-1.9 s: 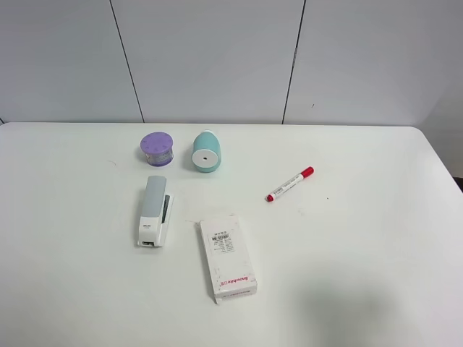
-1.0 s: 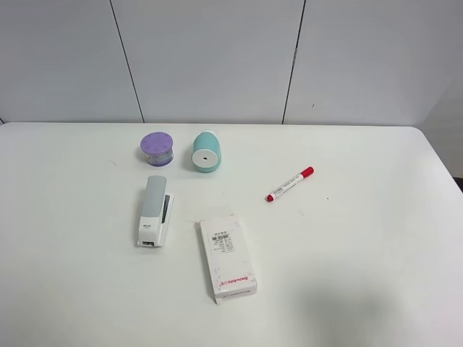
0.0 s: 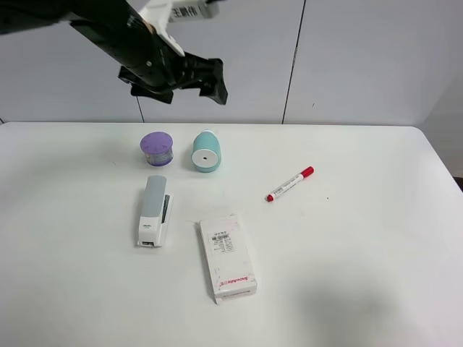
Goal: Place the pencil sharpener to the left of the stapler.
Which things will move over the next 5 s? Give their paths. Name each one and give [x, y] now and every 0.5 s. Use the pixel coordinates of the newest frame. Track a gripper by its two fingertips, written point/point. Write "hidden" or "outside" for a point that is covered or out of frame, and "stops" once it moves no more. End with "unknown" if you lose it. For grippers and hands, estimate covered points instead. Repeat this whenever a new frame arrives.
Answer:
black robot gripper: [170, 102]/[224, 103] [175, 114]/[225, 118] [179, 126]/[225, 133] [184, 138]/[226, 148] [187, 151]/[228, 160] [189, 150]/[230, 158] [190, 150]/[231, 158] [190, 152]/[231, 160] [193, 153]/[228, 160] [194, 152]/[225, 158] [195, 152]/[224, 158]

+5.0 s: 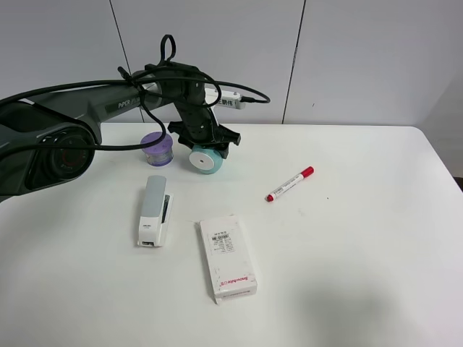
teal pencil sharpener: [207, 154] [207, 154] [202, 150] [184, 125] [154, 120] [119, 129] [83, 138] [78, 160] [92, 192] [100, 203] [105, 206]
black robot gripper: [195, 152]/[224, 158] [194, 152]/[224, 158] [190, 147]/[220, 155] [172, 124]/[204, 132] [142, 120]/[176, 128] [105, 128]/[143, 137] [69, 136]/[110, 145] [63, 158]/[104, 165] [77, 189]/[117, 194] [85, 201]/[124, 205] [89, 204]/[128, 208]

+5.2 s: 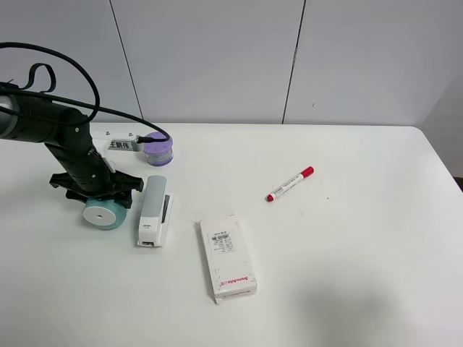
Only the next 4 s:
black robot gripper: [90, 205]/[129, 208] [89, 207]/[128, 210] [87, 207]/[131, 211] [81, 204]/[136, 208] [80, 142]/[129, 140] [0, 43]/[40, 39] outside outside outside

